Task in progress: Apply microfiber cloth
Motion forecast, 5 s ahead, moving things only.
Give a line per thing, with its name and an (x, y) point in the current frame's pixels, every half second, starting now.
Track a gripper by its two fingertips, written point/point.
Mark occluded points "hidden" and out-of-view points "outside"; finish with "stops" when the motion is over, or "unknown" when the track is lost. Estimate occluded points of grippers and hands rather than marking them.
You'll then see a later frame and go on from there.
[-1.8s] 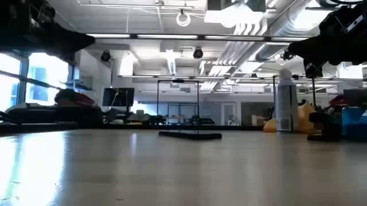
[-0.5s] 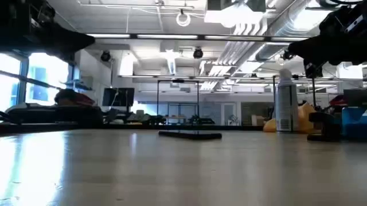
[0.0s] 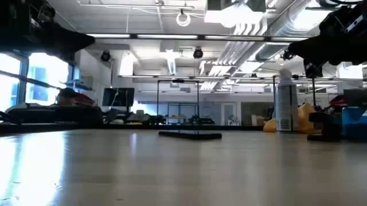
left gripper: (95, 39)/(92, 41) (95, 39)/(92, 41) (95, 39)/(92, 41) (95, 39)/(92, 41) (95, 35)/(92, 37) (95, 26)/(92, 29) (95, 18)/(92, 21) (95, 10)/(92, 13) (94, 14)/(91, 18) (93, 19)/(90, 22) (99, 29)/(97, 32)
right gripper: (288, 47)/(291, 50) (288, 47)/(291, 50) (288, 47)/(291, 50) (287, 46)/(290, 49) (285, 47)/(287, 49) (281, 42)/(283, 44) (274, 25)/(277, 28) (267, 8)/(270, 11) (229, 41)/(232, 43) (191, 75)/(193, 76) (182, 100)/(186, 101)

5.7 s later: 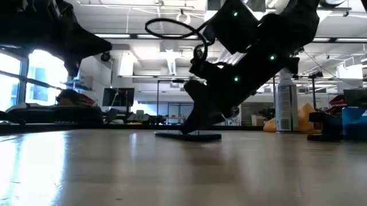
black smartphone: (188, 136) (181, 141) (181, 141) (180, 139) (171, 128) (164, 118) (168, 127) (172, 140) (171, 137) (166, 123) (162, 116)
left gripper: (112, 45)/(109, 48) (130, 62)/(127, 65) (143, 100)/(140, 102) (142, 132)/(139, 133) (145, 133)/(141, 134) (148, 133)/(142, 136) (155, 132)/(149, 135) stops
right gripper: (182, 132)/(185, 133) (196, 85)/(199, 89) (212, 96)/(224, 112) (205, 120)/(220, 144) (188, 97)/(199, 122) (173, 75)/(179, 100) (178, 89)/(195, 116) (187, 111)/(205, 136) (182, 117)/(200, 143) (168, 106)/(179, 131) (167, 104)/(172, 118)

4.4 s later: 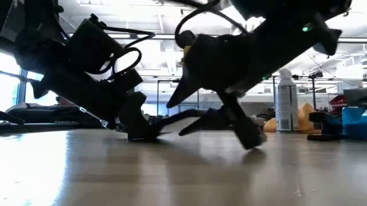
black smartphone: (166, 124) (163, 117) (166, 86) (170, 17) hidden hidden hidden hidden hidden hidden hidden
left gripper: (158, 133)/(152, 136) (155, 133)/(150, 136) (147, 110)/(142, 112) outside outside outside outside outside outside outside outside
right gripper: (168, 106)/(180, 134) (167, 104)/(173, 121) (173, 80)/(176, 87) outside outside outside outside outside outside outside outside

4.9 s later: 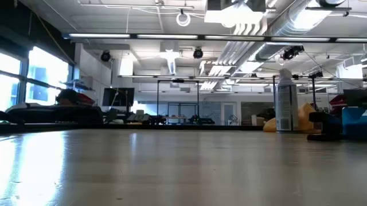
black smartphone: hidden hidden hidden hidden hidden hidden hidden (143, 24) (145, 27) (149, 31) (149, 33)
left gripper: outside outside outside outside outside outside outside (141, 2)/(139, 4) (144, 5)/(141, 7) (148, 9)/(145, 11) (147, 11)/(144, 13)
right gripper: outside outside outside outside outside outside outside (277, 44)/(283, 46) (282, 59)/(292, 62) (282, 71)/(293, 75) (286, 71)/(295, 73)

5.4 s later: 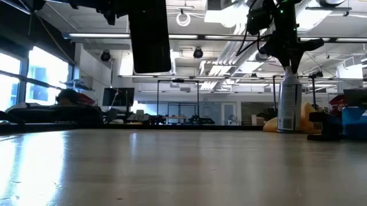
black smartphone: (149, 33) (149, 32) (149, 32) (148, 32) (146, 32) (146, 32) (146, 32) (146, 32) (143, 27) (140, 22) (140, 22)
aerosol spray can: (290, 100) (287, 96) (261, 73) (264, 51) (289, 60) (289, 68) (272, 76) (280, 77) (279, 78) (278, 78) (290, 78)
left gripper: (147, 11)/(144, 13) (147, 10)/(144, 12) (147, 10)/(144, 12) (147, 10)/(144, 12) (146, 9)/(143, 11) (145, 9)/(142, 10) (145, 9)/(142, 10) (145, 9)/(142, 10) (143, 5)/(140, 7) (140, 1)/(138, 3) (140, 1)/(138, 3)
right gripper: (287, 71)/(295, 73) (287, 65)/(294, 67) (275, 41)/(280, 42) (279, 9)/(290, 8) outside outside (277, 19)/(286, 15) outside outside (272, 15)/(284, 15) (273, 22)/(281, 21)

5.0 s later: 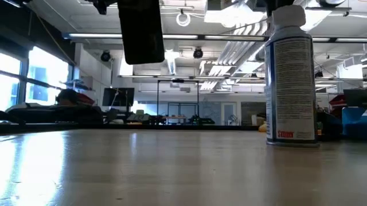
black smartphone: (140, 22) (140, 21) (141, 23) (141, 24) (141, 25) (143, 29) (153, 40) (178, 53) (201, 63) (200, 58) (198, 52)
aerosol spray can: (290, 78) (290, 78) (290, 78) (272, 75) (254, 72) (240, 70) (244, 70) stops
left gripper: (140, 1)/(138, 3) (140, 1)/(138, 2) (141, 2)/(138, 3) (141, 3)/(138, 4) (141, 3)/(138, 5) (142, 6)/(139, 8) (152, 17)/(149, 18) (175, 31)/(173, 33) (197, 42)/(195, 43) (196, 36)/(193, 37) (194, 30)/(192, 32)
right gripper: (273, 22)/(281, 21) (315, 36)/(330, 29) (319, 76)/(336, 69) (298, 64)/(311, 61) (277, 53)/(286, 54) (261, 43)/(265, 48) outside (230, 12)/(237, 12) (243, 8)/(250, 10) (238, 12)/(245, 13) (233, 16)/(240, 16)

